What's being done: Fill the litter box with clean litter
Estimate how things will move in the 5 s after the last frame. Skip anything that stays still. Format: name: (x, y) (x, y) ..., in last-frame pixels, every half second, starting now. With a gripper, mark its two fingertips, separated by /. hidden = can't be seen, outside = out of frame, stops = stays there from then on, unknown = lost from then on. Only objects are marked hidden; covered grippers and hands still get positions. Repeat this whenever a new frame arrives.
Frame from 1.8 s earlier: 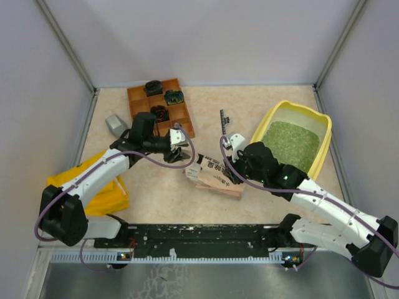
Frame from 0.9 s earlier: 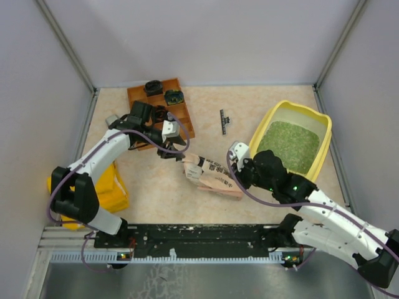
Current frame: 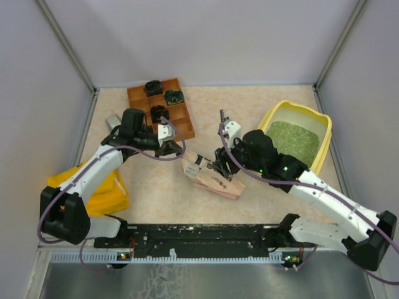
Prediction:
pink litter bag: (212, 175) (211, 177) (211, 177) (213, 174) (212, 172) (212, 168) (211, 166) (211, 165) (210, 166) (210, 169) (208, 176)
black bag clip: (224, 121) (224, 121) (224, 121) (224, 121) (224, 120) (233, 105) (220, 157) (225, 166) (229, 170) (223, 170) (217, 172)
robot's left gripper: (182, 150)/(182, 150) (183, 153)/(183, 153) (182, 153)/(182, 153) (183, 148)/(183, 148) (184, 142)/(184, 142) (184, 138)/(184, 138) (186, 135)/(186, 135) (186, 130)/(189, 136) (186, 123)/(192, 133) (189, 138)/(193, 142) (188, 159)/(189, 159)
robot's right gripper: (212, 165)/(221, 156) (221, 125)/(230, 124) (229, 119)/(237, 120) (225, 121)/(231, 122) (227, 118)/(227, 118) (237, 103)/(238, 103) (224, 154)/(224, 154) (233, 167)/(233, 167) (234, 168)/(234, 168) (227, 168)/(227, 168) (221, 168)/(221, 168)

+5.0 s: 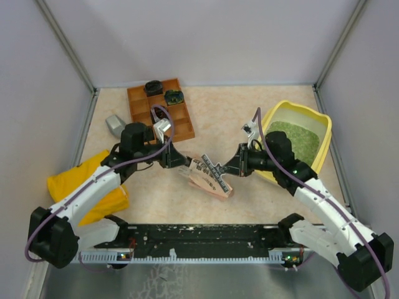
pink litter bag: (208, 177) (206, 184) (198, 190) (195, 193) stops
black bag clip: (216, 173) (214, 170) (208, 158) (199, 154) (194, 154) (194, 157) (195, 161) (198, 163) (200, 166) (208, 169) (212, 173)
robot's left gripper: (188, 161)/(189, 161) (182, 168)/(184, 169) (176, 157)/(184, 161) (182, 140)/(187, 144) (185, 142)/(188, 145) (188, 149)/(188, 149) (190, 153)/(190, 153) (191, 155)/(191, 155) (180, 152)/(182, 159) (170, 178)/(170, 188) (161, 181)/(162, 193)
robot's right gripper: (221, 169)/(221, 169) (219, 166)/(219, 166) (214, 156)/(214, 156) (205, 148)/(205, 148) (200, 150)/(200, 150) (200, 155)/(202, 154) (202, 159)/(206, 157) (201, 158)/(201, 157) (205, 160)/(206, 160) (215, 166)/(216, 166) (219, 170)/(220, 169)

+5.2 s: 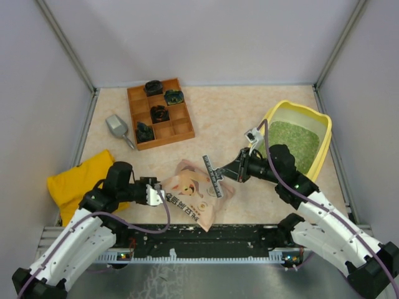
pink litter bag: (195, 193) (195, 193) (195, 193) (197, 194) (198, 196) (196, 197) (195, 197) (196, 197) (199, 196) (209, 181) (214, 174)
black bag clip: (214, 176) (218, 173) (222, 170) (221, 176) (219, 182) (222, 179) (223, 179) (223, 178) (224, 178) (228, 173) (231, 171)
robot's left gripper: (160, 183)/(160, 194) (164, 181)/(164, 189) (165, 185)/(165, 194) (167, 187)/(167, 187) (177, 175)/(177, 179) (156, 147)/(165, 154) (160, 181)/(166, 174) (163, 208)/(171, 197) (189, 200)/(190, 198) (205, 182)/(205, 182) (203, 166)/(206, 162)
robot's right gripper: (219, 170)/(220, 170) (223, 170)/(224, 170) (227, 165)/(228, 164) (224, 168)/(225, 168) (222, 176)/(223, 175) (228, 172)/(229, 172) (227, 174)/(228, 173) (227, 173)/(228, 173) (228, 173)/(229, 173) (233, 169)/(233, 169) (238, 166)/(239, 166)

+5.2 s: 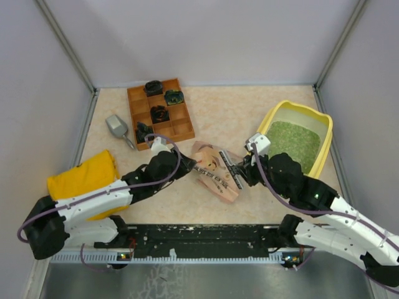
black bag clip: (232, 169) (228, 169) (231, 167) (232, 169) (231, 170) (230, 171) (224, 171) (218, 170) (213, 168) (218, 167) (225, 169)
robot's left gripper: (189, 163)/(194, 160) (154, 136)/(169, 141) (171, 148)/(176, 160) (178, 153)/(179, 164) (180, 159)/(179, 166) (181, 158)/(181, 158) stops
robot's right gripper: (236, 165)/(237, 164) (231, 165)/(232, 164) (238, 163)/(239, 162) (237, 166)/(238, 165) (234, 167)/(235, 166) (235, 169)/(236, 168) (237, 174)/(237, 173) (237, 171)/(237, 170) (230, 169)/(230, 168) (228, 163)/(229, 162) (228, 167)/(229, 166)

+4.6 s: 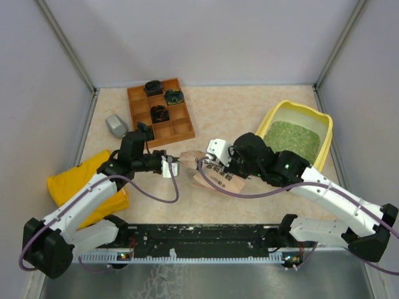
black bag clip: (221, 167) (227, 170) (228, 171) (224, 169) (216, 168) (212, 166) (219, 167) (241, 176) (249, 177) (247, 176) (244, 175)
robot's left gripper: (179, 159)/(179, 159) (179, 159)/(179, 159) (179, 159)/(179, 159) (179, 158)/(179, 158) (179, 159)/(179, 159) (178, 158)/(178, 158) (179, 155)/(179, 155) (181, 147)/(181, 147) stops
robot's right gripper: (230, 165)/(230, 163) (228, 167)/(228, 166) (227, 166)/(228, 165) (222, 164)/(222, 163) (214, 163)/(214, 162) (208, 161)/(208, 160) (213, 160)/(213, 159) (244, 171)/(245, 170) (249, 169)/(249, 168) (250, 167)/(250, 166) (244, 168)/(244, 167)

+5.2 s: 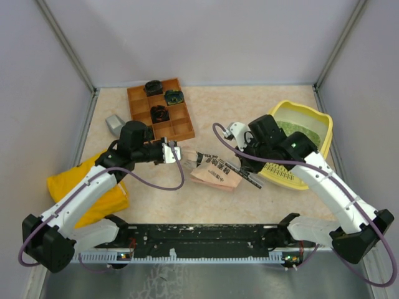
pink litter bag: (213, 169) (212, 169) (210, 169) (209, 170) (209, 170) (207, 172) (204, 175) stops
black bag clip: (243, 175) (240, 177) (233, 178) (228, 176) (227, 176) (226, 179) (225, 182) (222, 182) (221, 181) (217, 180) (209, 178)
robot's left gripper: (180, 150)/(180, 150) (180, 150)/(180, 150) (180, 150)/(180, 150) (180, 152)/(180, 152) (179, 152)/(179, 152) (183, 141)/(184, 154) (191, 175)/(188, 187) (183, 174)/(183, 174) stops
robot's right gripper: (244, 167)/(245, 166) (241, 171)/(241, 170) (232, 169)/(233, 169) (228, 169)/(228, 168) (227, 170)/(228, 169) (227, 175)/(227, 174) (227, 177)/(228, 176) (227, 178)/(228, 177) (224, 178)/(224, 177) (216, 176)/(216, 175) (208, 175)/(208, 174)

